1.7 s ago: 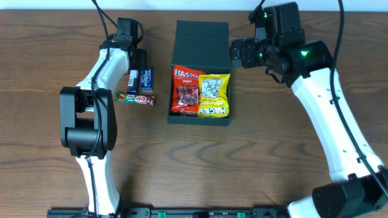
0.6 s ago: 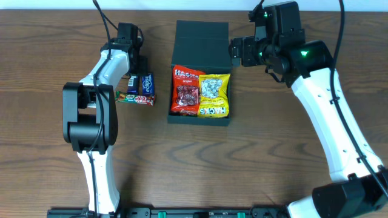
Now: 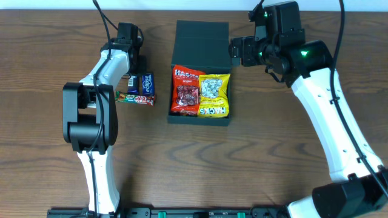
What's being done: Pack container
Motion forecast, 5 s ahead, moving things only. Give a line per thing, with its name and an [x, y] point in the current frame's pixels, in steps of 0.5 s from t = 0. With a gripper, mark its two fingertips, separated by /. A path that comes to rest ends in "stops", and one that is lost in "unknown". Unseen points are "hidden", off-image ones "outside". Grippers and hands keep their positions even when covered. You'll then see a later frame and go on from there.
dark blue snack bar: [134, 76] [150, 76] [165, 76] [179, 77] [182, 82] [179, 88] [178, 90] [176, 92] stops
robot's left gripper: [131, 66]/[138, 67] [128, 61]/[135, 61] [133, 52]/[140, 52] [186, 71]/[194, 72] [182, 74]/[189, 74] [178, 79]/[185, 80] [175, 78]/[189, 79] [136, 62]/[153, 58] [126, 100]/[139, 89] [130, 108]/[142, 93] [133, 106]/[143, 92]
robot's right gripper: [230, 49]/[261, 45] [238, 45]/[269, 43] [258, 43]/[289, 45] [270, 45]/[301, 48] [269, 47]/[302, 51] stops

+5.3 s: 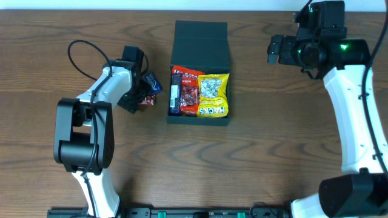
red and green KitKat bar: [135, 99] [135, 99] [134, 96] [145, 79] [190, 88] [189, 92] stops
robot's left gripper: [134, 107]/[144, 93] [136, 103]/[141, 97] [135, 99]/[138, 95] [153, 62]/[158, 60] [192, 84]/[197, 85] [190, 91]/[195, 92] [184, 88]/[200, 91] [153, 54]/[173, 52] [145, 85]/[161, 78] [148, 87]/[161, 82] [151, 87]/[160, 83]
robot's right gripper: [269, 50]/[302, 53] [269, 49]/[301, 53] [269, 49]/[302, 52] [281, 47]/[313, 53] [280, 52]/[311, 58] stops

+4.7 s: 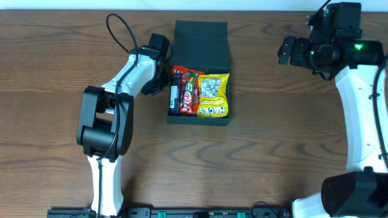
blue Eclipse gum pack: [153, 85] [153, 76] hidden hidden hidden [198, 102] stops
dark green box with hinged lid: [199, 73] [199, 73] [199, 73] [199, 73] [199, 73] [199, 73] [199, 73] [199, 73] [199, 73] [200, 68] [200, 64]
robot's left gripper: [150, 87]/[160, 83] [150, 86]/[160, 83] [168, 57]/[179, 55] [200, 81]/[211, 82] [195, 82]/[217, 85] [154, 51]/[155, 51] [158, 39]/[158, 38] [160, 49]/[160, 49] [173, 56]/[173, 56] [177, 45]/[177, 45] [178, 28]/[178, 28]
robot's right gripper: [280, 52]/[311, 58] [280, 52]/[311, 58] [280, 51]/[311, 57] [280, 51]/[311, 58] [279, 53]/[311, 59] [278, 62]/[278, 62] [261, 52]/[261, 52] [237, 54]/[237, 54] [225, 62]/[225, 62] [222, 54]/[222, 54] [228, 42]/[228, 42]

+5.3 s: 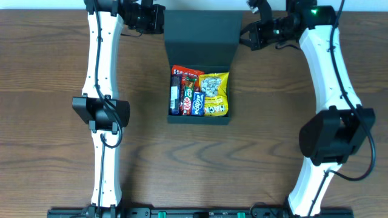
dark green box with hinged lid: [201, 66] [199, 94] stops
robot's left gripper: [177, 27]/[177, 27] [176, 34]/[176, 35] [158, 7]/[159, 7] outside [118, 78]/[119, 78] [103, 147]/[127, 159] [98, 156]/[135, 172] [87, 157]/[126, 170] [72, 154]/[110, 151] [75, 149]/[108, 142] [82, 143]/[113, 136]
robot's right gripper: [235, 39]/[235, 39] [237, 48]/[237, 48] [268, 21]/[269, 20] [277, 4]/[277, 4] [285, 98]/[285, 98] [271, 158]/[289, 145] [264, 162]/[296, 140] stops

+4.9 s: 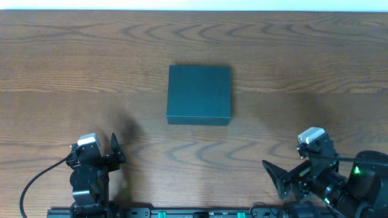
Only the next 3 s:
robot's right gripper: [264, 162]/[296, 141] [264, 162]/[296, 141] [264, 162]/[296, 141] [267, 159]/[301, 135] [254, 153]/[284, 137] [250, 153]/[278, 144] [249, 154]/[277, 144]

